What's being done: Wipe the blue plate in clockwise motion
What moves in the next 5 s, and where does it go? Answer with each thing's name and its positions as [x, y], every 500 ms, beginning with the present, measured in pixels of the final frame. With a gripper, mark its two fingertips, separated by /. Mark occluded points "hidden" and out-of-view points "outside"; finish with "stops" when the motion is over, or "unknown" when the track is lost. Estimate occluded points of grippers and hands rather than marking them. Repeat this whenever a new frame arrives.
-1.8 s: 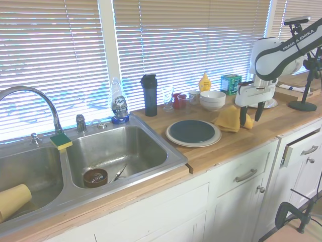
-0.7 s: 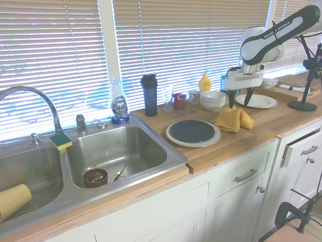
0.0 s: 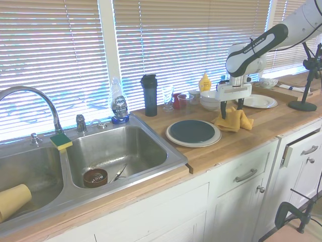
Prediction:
yellow cloth: [232, 119] [232, 119] [232, 119] [232, 120] [230, 117] [225, 110] [210, 103] [205, 118] [204, 130] [199, 137] [190, 132]
robot gripper: [224, 119]/[238, 113] [223, 118]/[238, 112] [225, 118]/[236, 113] [227, 118]/[234, 114] [227, 113]/[231, 111] [221, 102]/[225, 100] [206, 93]/[211, 92] [203, 109]/[207, 107] [204, 124]/[208, 121] [197, 131]/[201, 128] [188, 126]/[192, 123]

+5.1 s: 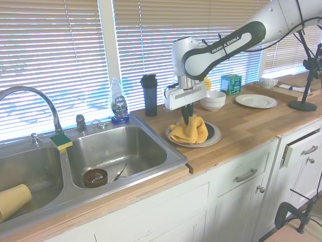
yellow cloth: [189, 131] [194, 127] [199, 128] [199, 134] [190, 134] [189, 127] [197, 126] [201, 127] [208, 121] [222, 111] [232, 108]
robot gripper: [187, 125]/[191, 122] [193, 121]/[197, 119] [200, 124]/[203, 121] [198, 131]/[202, 127] [189, 131]/[193, 127] [188, 123]/[192, 120] [197, 122]/[200, 119] [200, 122]/[204, 119] [205, 110]/[209, 108] [219, 96]/[223, 94] [230, 92]/[234, 90]

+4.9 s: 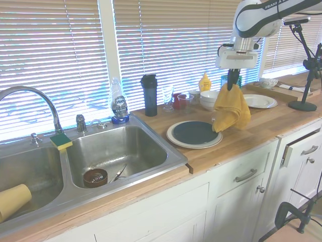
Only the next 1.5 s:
yellow cloth: [231, 107] [235, 113] [236, 122] [236, 122]
robot gripper: [229, 91]/[233, 89] [234, 97]/[238, 95] [231, 112]/[235, 111] [231, 114]/[235, 112]

